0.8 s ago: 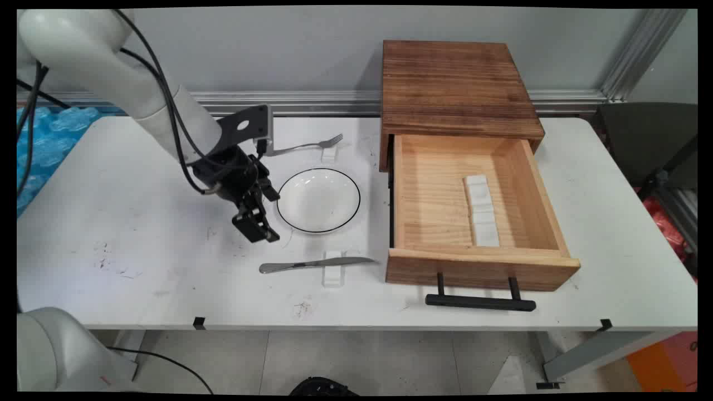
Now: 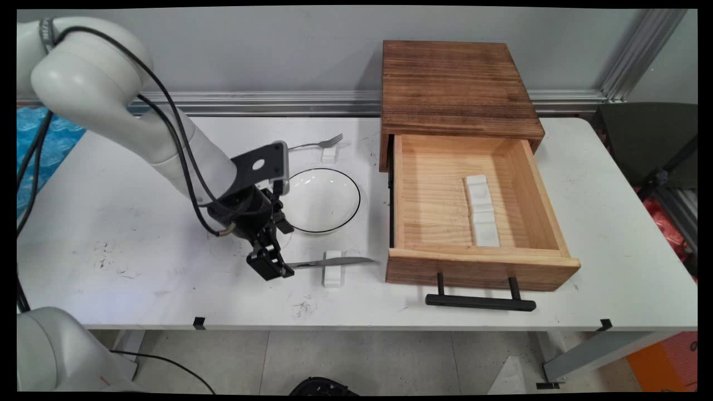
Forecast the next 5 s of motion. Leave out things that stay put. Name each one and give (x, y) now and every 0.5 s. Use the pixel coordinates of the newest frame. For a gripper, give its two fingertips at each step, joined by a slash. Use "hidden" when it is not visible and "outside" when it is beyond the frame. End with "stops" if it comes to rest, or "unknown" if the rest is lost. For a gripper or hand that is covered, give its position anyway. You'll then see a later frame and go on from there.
silver table knife: (319, 264) (319, 264) (319, 264) (319, 264) (319, 264) (319, 264) (319, 264) (316, 263) (316, 251) (316, 235) (322, 219)
black robot gripper: (289, 274)/(290, 231) (295, 280)/(297, 236) (302, 282)/(304, 239) (309, 283)/(310, 239) (313, 282)/(313, 239) (311, 282)/(311, 239) (313, 273)/(313, 252) (310, 269)/(310, 259) (310, 256)/(310, 248) (311, 241)/(310, 233) (317, 225)/(316, 217)

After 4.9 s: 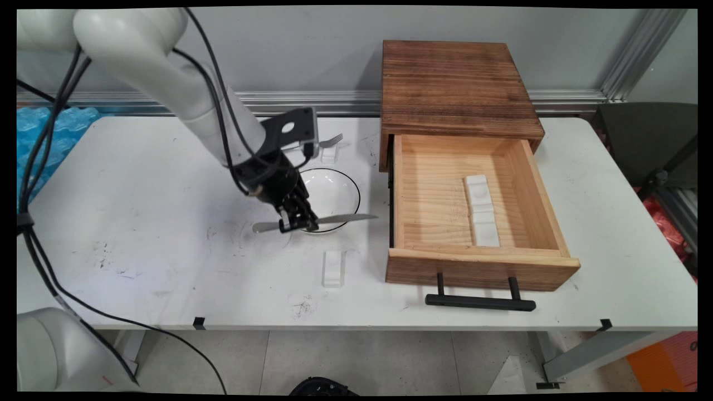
silver table knife: (316, 222) (355, 205) (394, 189) (433, 178) (466, 186) (482, 198) (486, 213) (484, 220) (479, 225) (473, 228) (470, 230)
black robot gripper: (312, 227)/(311, 219) (351, 211)/(349, 204) (389, 195)/(387, 188) (428, 185)/(425, 177) (460, 193)/(458, 185) (477, 205)/(475, 196) (480, 218)/(479, 211) (478, 227)/(477, 218) (473, 230)/(472, 222) (467, 233)/(466, 225) (464, 235)/(463, 228)

